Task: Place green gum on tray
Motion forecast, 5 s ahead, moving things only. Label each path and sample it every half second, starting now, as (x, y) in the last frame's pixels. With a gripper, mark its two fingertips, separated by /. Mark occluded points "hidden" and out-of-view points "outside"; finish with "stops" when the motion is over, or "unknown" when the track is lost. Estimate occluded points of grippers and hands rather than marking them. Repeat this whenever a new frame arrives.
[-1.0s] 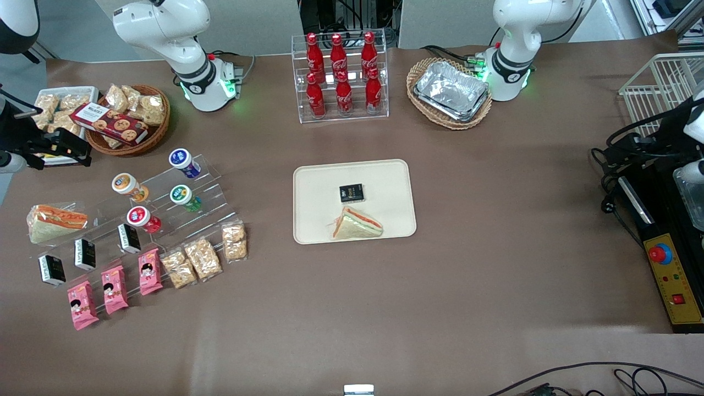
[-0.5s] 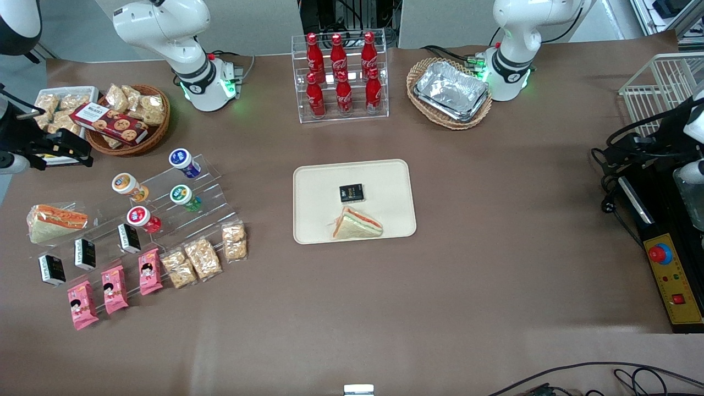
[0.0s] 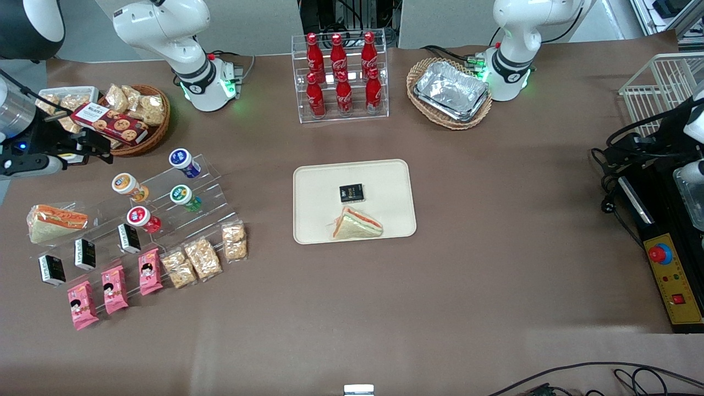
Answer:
green gum bottle with white lid: (185, 198) (185, 198) (185, 198) (185, 198) (185, 198) (185, 198) (181, 194) (172, 184) (176, 166) (212, 129) (265, 135)
gripper: (69, 166)/(110, 160) (108, 161)/(146, 157) (142, 179)/(175, 176) (160, 194)/(191, 192) (165, 197)/(194, 195) (171, 199)/(194, 197) (174, 199)/(193, 198) (170, 195)/(189, 193) (142, 159)/(164, 156) (175, 115)/(199, 113) (261, 132)/(282, 130)

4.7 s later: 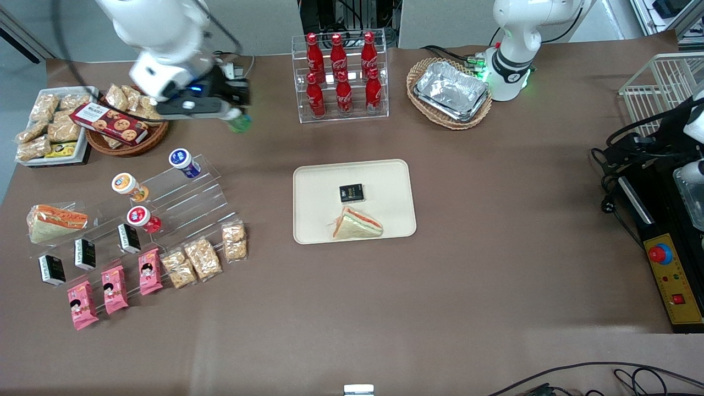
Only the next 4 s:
green gum bottle with white lid: (236, 119) (292, 150) (311, 166) (313, 170) stops
gripper: (221, 112)/(244, 111) (282, 147)/(302, 145) (302, 162)/(319, 160) (303, 171)/(319, 170) (295, 174)/(322, 172) (250, 171)/(282, 172) (174, 153)/(213, 155) (94, 161)/(133, 165) (55, 167)/(93, 171)

